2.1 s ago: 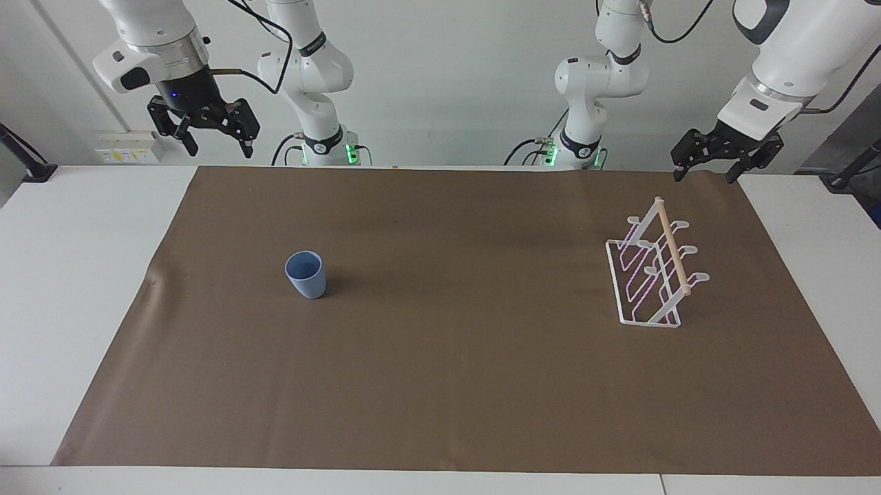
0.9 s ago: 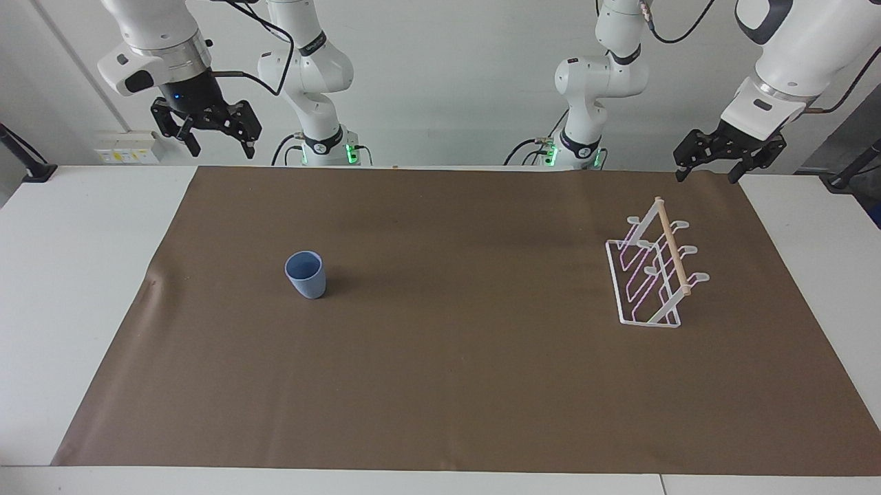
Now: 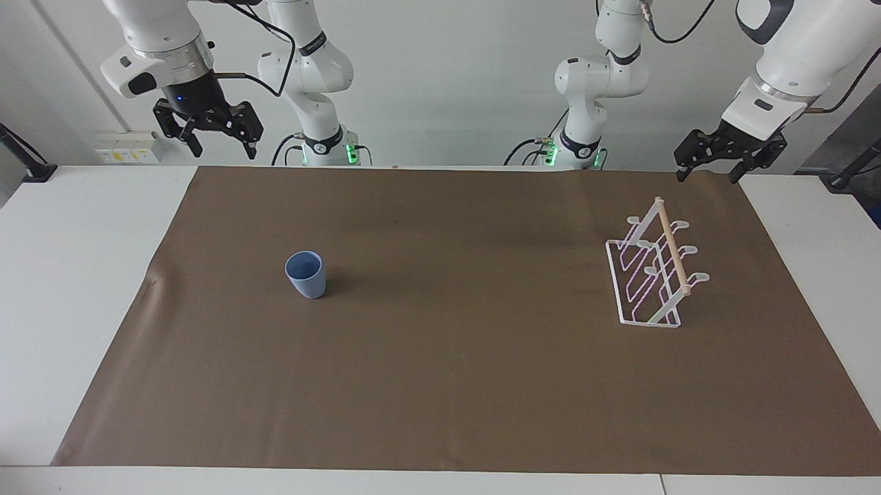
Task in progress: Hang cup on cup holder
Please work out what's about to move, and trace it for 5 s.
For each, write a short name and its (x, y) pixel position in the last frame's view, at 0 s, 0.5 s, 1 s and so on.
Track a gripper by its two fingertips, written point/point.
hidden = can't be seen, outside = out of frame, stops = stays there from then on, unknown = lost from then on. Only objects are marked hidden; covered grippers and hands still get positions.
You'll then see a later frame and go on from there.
blue cup: (306, 274) (306, 274) (306, 274) (306, 274) (306, 274) (307, 275) (308, 278) (331, 273) (379, 255) (436, 231) (475, 211)
robot's left gripper: (684, 177)/(733, 178) (684, 177)/(733, 178) (684, 177)/(733, 178) (684, 177)/(732, 178) (683, 177)/(732, 178) (683, 179)/(732, 180) (679, 179)/(728, 180) (677, 178)/(726, 180) (676, 179)/(725, 181) (664, 180)/(714, 191) (628, 172)/(665, 203)
robot's right gripper: (201, 154)/(251, 156) (202, 157)/(252, 159) (224, 210)/(271, 208) (248, 271)/(290, 264) (268, 282)/(308, 274) (277, 285)/(305, 279) (292, 284)/(294, 283) (301, 281)/(303, 280) (356, 266)/(357, 265) (413, 243)/(415, 242) (453, 225)/(454, 224)

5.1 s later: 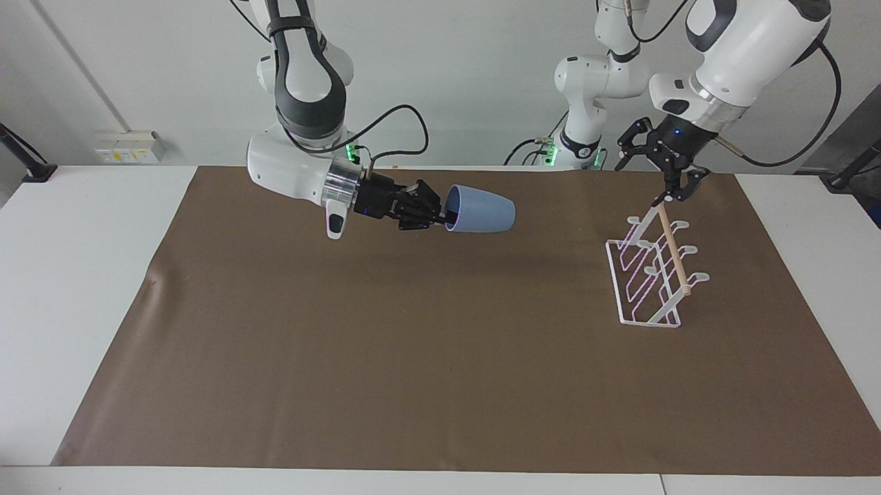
robot's left gripper: (622, 170)/(657, 202) (560, 158)/(583, 194) (522, 163)/(540, 198) (498, 169)/(516, 204) (486, 170)/(506, 204) (481, 185)/(504, 218) (492, 192)/(517, 225) (502, 193)/(528, 226) (492, 190)/(517, 223) (483, 193)/(506, 223) (483, 196)/(504, 223)
robot's right gripper: (456, 224)/(457, 222) (471, 220)/(472, 219) (483, 212)/(483, 211) (474, 223)/(474, 222) (474, 223)/(474, 222) (474, 222)/(475, 221) (475, 219)/(476, 218) stops

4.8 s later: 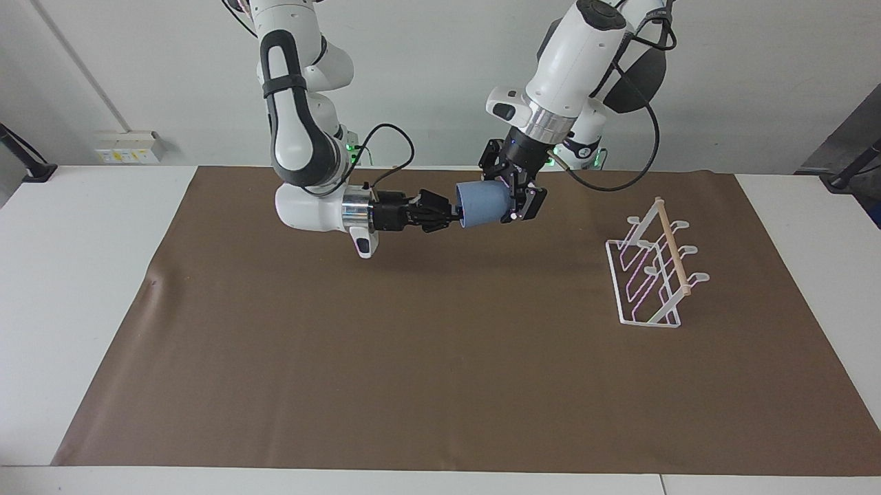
blue cup: (489, 202) (489, 202) (490, 204) (531, 211) (554, 214) (604, 224) (646, 238) (653, 246) (660, 254) (663, 258) (642, 277)
robot's left gripper: (483, 196)/(504, 223) (483, 196)/(503, 222) (492, 196)/(512, 222) (537, 201)/(558, 223) (591, 209)/(612, 228) (641, 217)/(656, 238) (679, 233)/(688, 255) (675, 236)/(681, 259) (682, 244)/(688, 267) stops
robot's right gripper: (474, 215)/(474, 214) (473, 216)/(473, 212) (444, 222)/(449, 202) (375, 252)/(395, 233) (297, 271)/(339, 258) (239, 233)/(289, 229) (199, 176)/(251, 175) (209, 176)/(260, 175) (214, 172)/(265, 172) (215, 168)/(266, 167) (206, 169)/(255, 169)

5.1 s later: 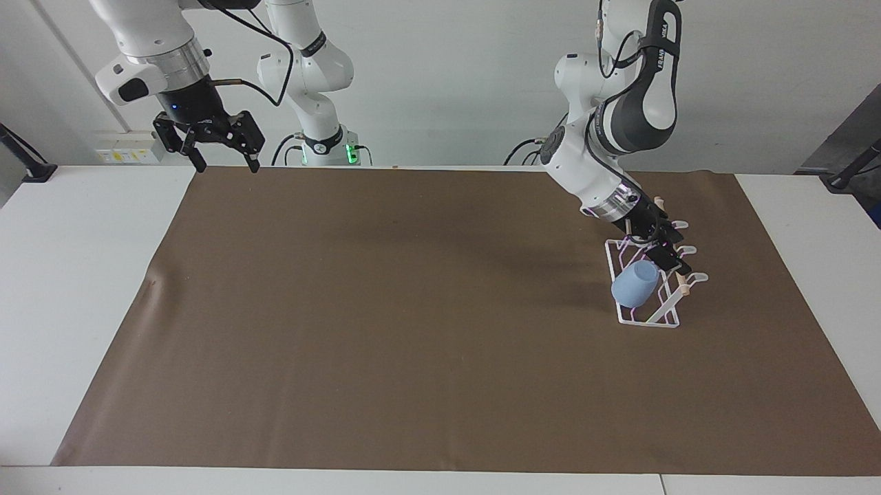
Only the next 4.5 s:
robot's left gripper: (682, 242)/(689, 271) (683, 241)/(692, 269) (674, 226)/(696, 254) (642, 220)/(682, 243) (610, 209)/(658, 224) (633, 168)/(683, 177) (638, 165)/(686, 165) (653, 172)/(702, 174) (673, 169)/(722, 172) (673, 169)/(723, 172)

